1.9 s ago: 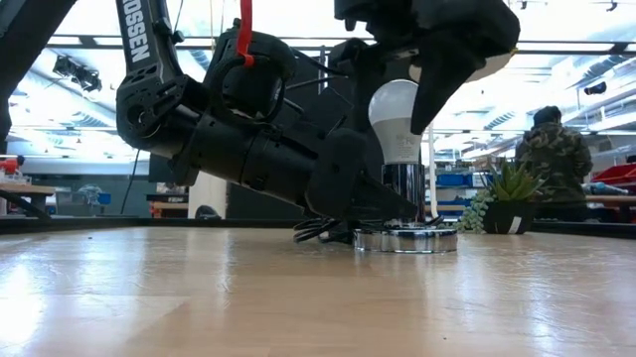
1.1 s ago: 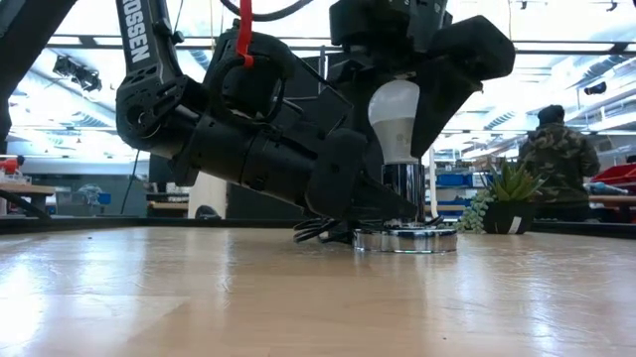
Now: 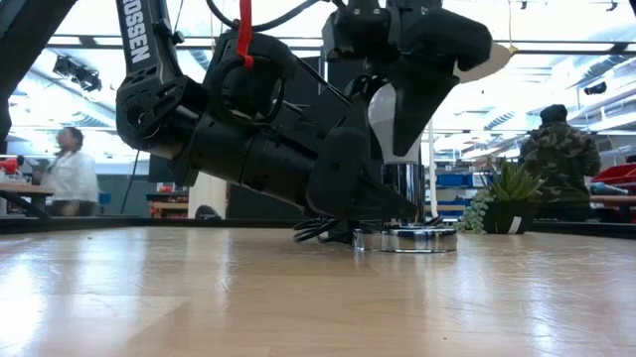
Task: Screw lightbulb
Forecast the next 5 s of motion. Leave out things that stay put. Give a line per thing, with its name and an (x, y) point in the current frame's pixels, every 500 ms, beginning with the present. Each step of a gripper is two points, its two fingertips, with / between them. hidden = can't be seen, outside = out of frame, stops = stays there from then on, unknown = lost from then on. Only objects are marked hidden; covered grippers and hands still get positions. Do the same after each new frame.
robot's right gripper: (397, 154)/(376, 159) (379, 151)/(388, 161) (377, 153)/(409, 163) (365, 146)/(405, 161) (355, 109)/(390, 132) (380, 36)/(380, 69) (454, 67)/(420, 87) (480, 89)/(460, 104) (429, 152)/(425, 160) (419, 144)/(407, 154) (478, 132)/(454, 148)

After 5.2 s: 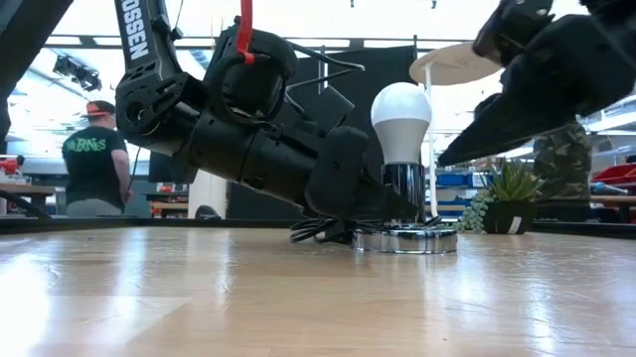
robot's left gripper: (396, 231)/(409, 233) (400, 232)/(412, 234) (393, 230)/(406, 232) (397, 230)/(409, 233) (399, 217)/(414, 218) (397, 220)/(411, 223) stops
robot's right gripper: (447, 152)/(437, 161) (424, 130)/(408, 147) (462, 131)/(443, 149) (439, 149)/(431, 161) (470, 153)/(462, 157) (475, 138)/(471, 152) (487, 109)/(472, 120) (456, 111)/(435, 118) (431, 123)/(406, 133) (412, 143)/(381, 147) (400, 149)/(374, 151)

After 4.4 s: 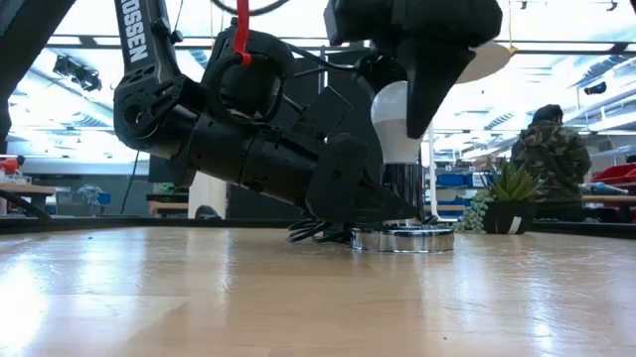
robot's right gripper: (414, 137)/(384, 142) (406, 149)/(377, 151) (397, 149)/(377, 151) (378, 149)/(389, 154) (369, 150)/(399, 155) (357, 120)/(379, 137) (388, 45)/(401, 65) (445, 97)/(450, 111) (411, 163)/(422, 167) (411, 143)/(417, 157) (440, 152)/(449, 162)

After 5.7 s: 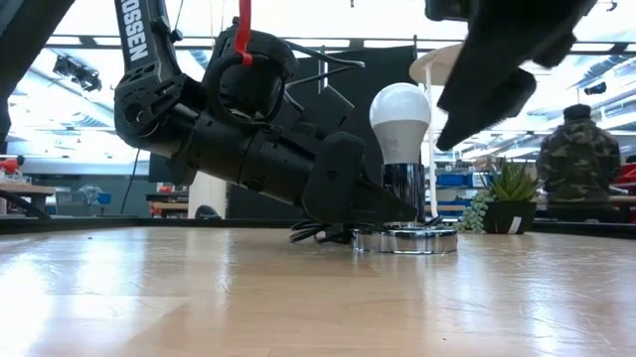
robot's right gripper: (439, 115)/(438, 148) (396, 136)/(410, 155) (437, 142)/(444, 160) (406, 134)/(418, 158) (445, 150)/(449, 168) (447, 113)/(430, 119) (439, 115)/(412, 129) (419, 120)/(387, 128) (409, 119)/(375, 130) (400, 130)/(370, 139) (417, 134)/(383, 143)

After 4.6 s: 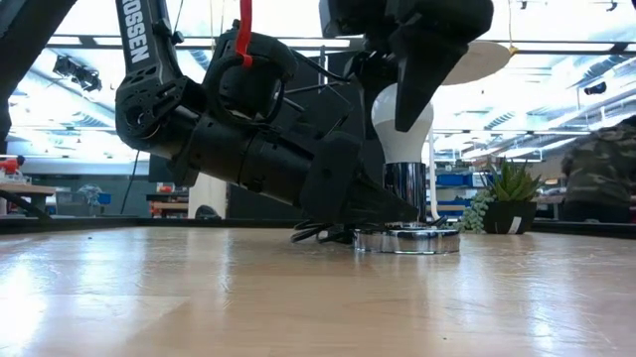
robot's right gripper: (401, 130)/(370, 139) (415, 134)/(381, 142) (400, 141)/(373, 146) (384, 143)/(380, 147) (370, 143)/(397, 150) (354, 141)/(383, 150) (345, 84)/(366, 106) (461, 80)/(447, 91) (447, 150)/(443, 155) (399, 145)/(401, 153) (462, 94)/(448, 127)

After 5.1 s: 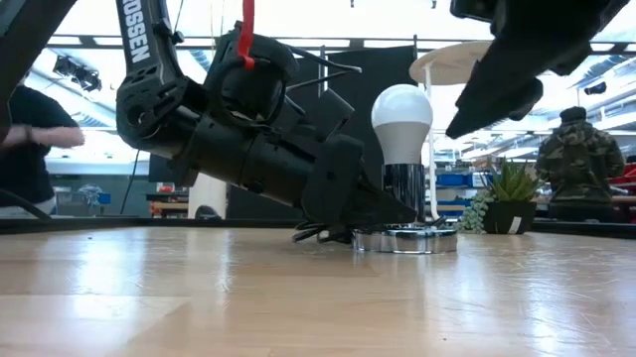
robot's right gripper: (461, 111)/(451, 135) (473, 163)/(458, 175) (460, 111)/(428, 118) (437, 113)/(386, 118) (429, 137)/(370, 139) (411, 147)/(372, 148) (391, 146)/(382, 151) (376, 148)/(401, 154) (367, 144)/(389, 153) (364, 103)/(377, 121) (401, 40)/(403, 61)

